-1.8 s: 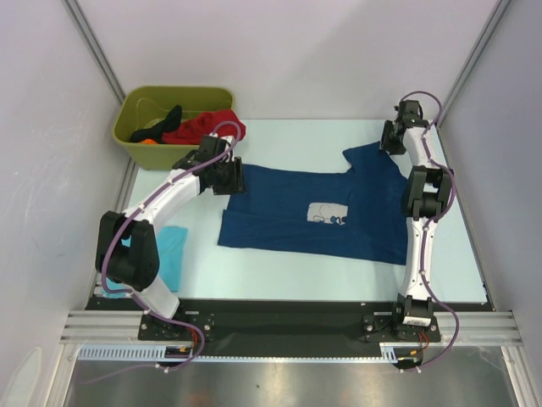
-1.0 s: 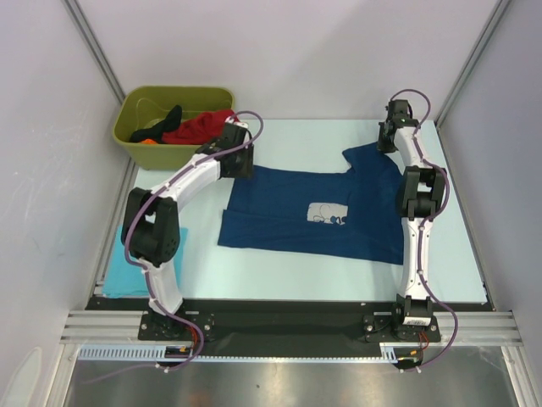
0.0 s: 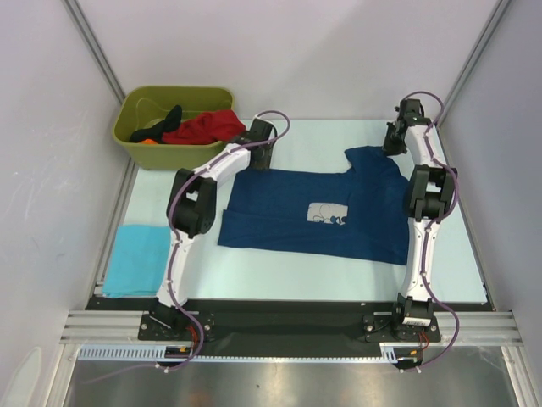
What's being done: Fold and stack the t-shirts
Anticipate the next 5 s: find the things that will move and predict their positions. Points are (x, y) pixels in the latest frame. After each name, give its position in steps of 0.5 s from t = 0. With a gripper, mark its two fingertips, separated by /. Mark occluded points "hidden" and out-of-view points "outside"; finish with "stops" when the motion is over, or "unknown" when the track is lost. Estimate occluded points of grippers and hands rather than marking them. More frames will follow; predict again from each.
navy blue t-shirt: (325, 209) (325, 209) (325, 209) (326, 211) (326, 213) (326, 216) (326, 219) stops
robot's left gripper: (251, 166)/(263, 168) (253, 167)/(264, 169) (258, 166)/(260, 167) (256, 173)/(257, 173) (254, 171)/(255, 171) (252, 180)/(253, 181) (252, 185)/(253, 185) (248, 191)/(250, 191) (245, 198)/(247, 198) (228, 195)/(245, 193) (240, 185)/(253, 182)
robot's right gripper: (386, 155)/(386, 155) (388, 157)/(388, 157) (387, 158)/(387, 158) (392, 145)/(392, 145) (402, 156)/(402, 156) (415, 168)/(415, 168) (416, 183)/(416, 183) (415, 202)/(415, 202) (417, 212)/(417, 212) (414, 200)/(424, 208) (373, 183)/(384, 198)

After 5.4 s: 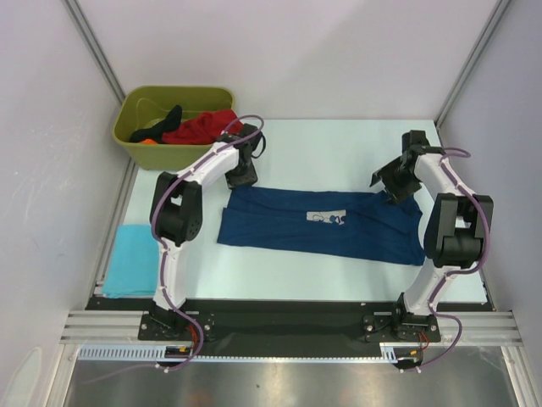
robot's left gripper: (236, 189)/(247, 186) (237, 188)/(248, 185) (241, 188)/(248, 186) (238, 194)/(240, 194) (233, 201)/(233, 201) (230, 202)/(230, 202) (223, 208)/(229, 207) (216, 202)/(231, 198) (221, 206)/(234, 204) stops
robot's right gripper: (373, 187)/(384, 202) (373, 189)/(384, 204) (373, 190)/(385, 205) (373, 190)/(385, 206) (372, 193)/(384, 208) (372, 194)/(384, 210) (374, 196)/(386, 211) (376, 192)/(387, 207) (379, 201)/(380, 202) (378, 206)/(378, 206) (371, 223)/(371, 223)

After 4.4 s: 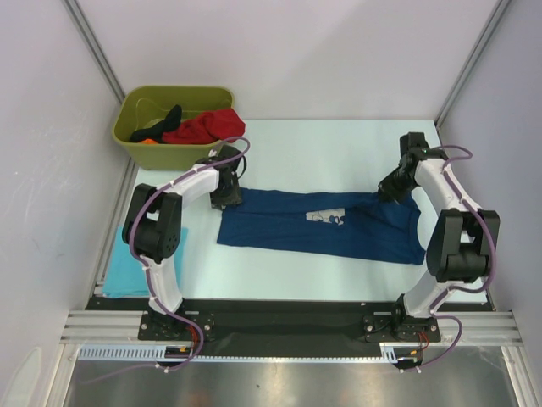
robot's left gripper: (222, 208)/(234, 206) (222, 208)/(234, 206) (221, 209)/(233, 207) (220, 208)/(232, 206) (234, 192)/(245, 190) (240, 197)/(251, 195) (237, 202)/(251, 200) (276, 208)/(288, 208) (316, 225)/(329, 230) (344, 234)/(356, 240) (351, 237)/(362, 242)
robot's right gripper: (379, 201)/(379, 201) (372, 221)/(372, 221) (371, 228)/(371, 228) (367, 226)/(384, 239) (409, 204)/(419, 215) (411, 197)/(416, 203) (415, 195)/(431, 210) (388, 216)/(398, 223) stops

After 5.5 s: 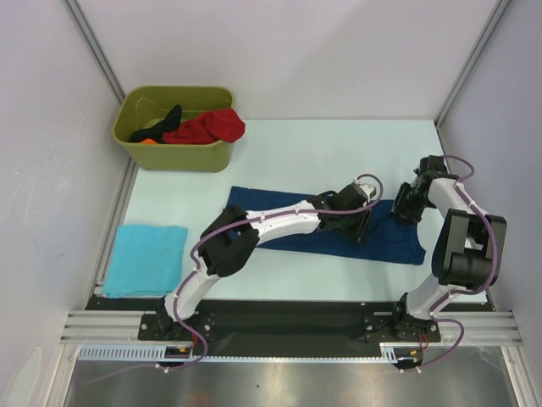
robot's left gripper: (357, 237)/(365, 240) (356, 238)/(367, 243) (346, 233)/(359, 240) (354, 237)/(368, 245) (353, 243)/(361, 248) (356, 244)/(358, 245) (357, 243)/(358, 244) (349, 240)/(349, 240) (347, 237)/(347, 237) (326, 237)/(339, 247) (255, 181)/(267, 183)
robot's right gripper: (388, 219)/(397, 223) (389, 219)/(399, 225) (389, 217)/(401, 224) (390, 217)/(401, 223) (389, 216)/(399, 221) (387, 217)/(397, 222) (393, 223)/(393, 223) (394, 237)/(394, 237) (396, 246)/(396, 246) (398, 229)/(415, 244) (407, 203)/(421, 214)

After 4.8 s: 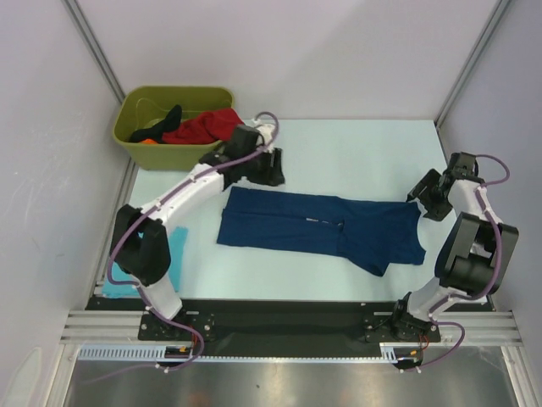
robot's left gripper: (272, 180)/(286, 183) (246, 198)/(258, 198) (242, 205)/(254, 205) (248, 200)/(267, 202) (313, 215)/(322, 218) (323, 222)/(331, 225) (297, 216)/(305, 217) (289, 215)/(298, 215) (283, 214)/(292, 215) (281, 215)/(289, 215) (282, 218)/(293, 218)
robot's right gripper: (408, 200)/(424, 214) (409, 204)/(415, 210) (419, 202)/(419, 202) (427, 194)/(447, 209) (384, 238)/(393, 248) (350, 236)/(356, 240) (345, 231)/(351, 233) (341, 239)/(348, 240) (345, 240)/(351, 240) (349, 239)/(349, 239) (338, 239)/(342, 240)

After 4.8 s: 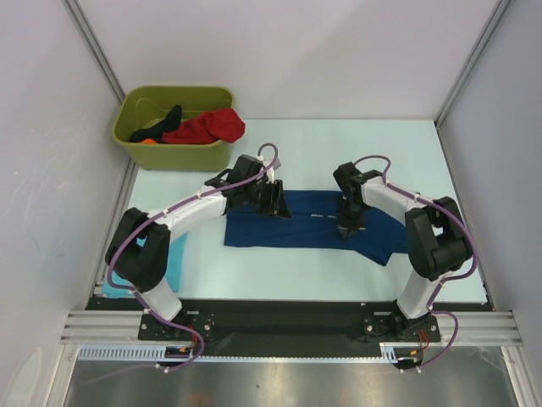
robot's left gripper: (282, 216)/(290, 216) (302, 225)/(313, 225) (334, 241)/(344, 242) (335, 239)/(343, 239) (339, 239)/(345, 239) (343, 241)/(343, 241) (342, 241)/(342, 241) (353, 216)/(353, 216) (357, 217)/(357, 217) (357, 206)/(357, 206) (346, 201)/(362, 199)
robot's right gripper: (344, 237)/(344, 237) (355, 228)/(369, 235) (389, 256)/(395, 266) (384, 259)/(390, 271) (382, 259)/(388, 270) (383, 262)/(385, 265) (386, 265)/(386, 265) (397, 241)/(397, 241) (405, 220)/(405, 220) (405, 221)/(405, 221) (412, 209)/(418, 217)

